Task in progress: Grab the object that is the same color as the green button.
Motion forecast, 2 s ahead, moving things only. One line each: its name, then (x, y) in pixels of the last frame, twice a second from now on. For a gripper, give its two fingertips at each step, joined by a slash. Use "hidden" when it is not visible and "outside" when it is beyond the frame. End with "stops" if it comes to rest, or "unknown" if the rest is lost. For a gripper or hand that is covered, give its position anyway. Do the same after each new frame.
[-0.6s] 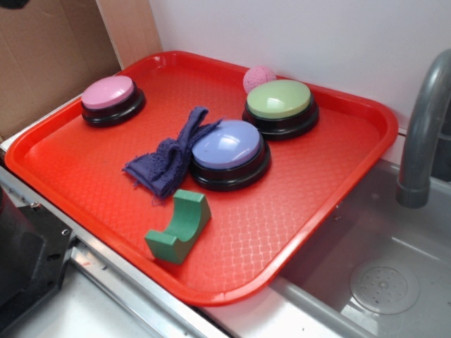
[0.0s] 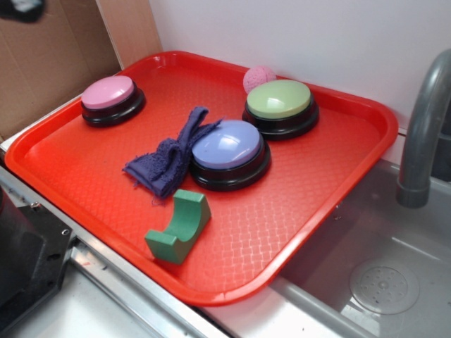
robot's right gripper: (1, 9)/(40, 17) (94, 88)/(145, 93) (162, 170)/(218, 174) (181, 202)/(237, 206) (186, 214)/(230, 219)

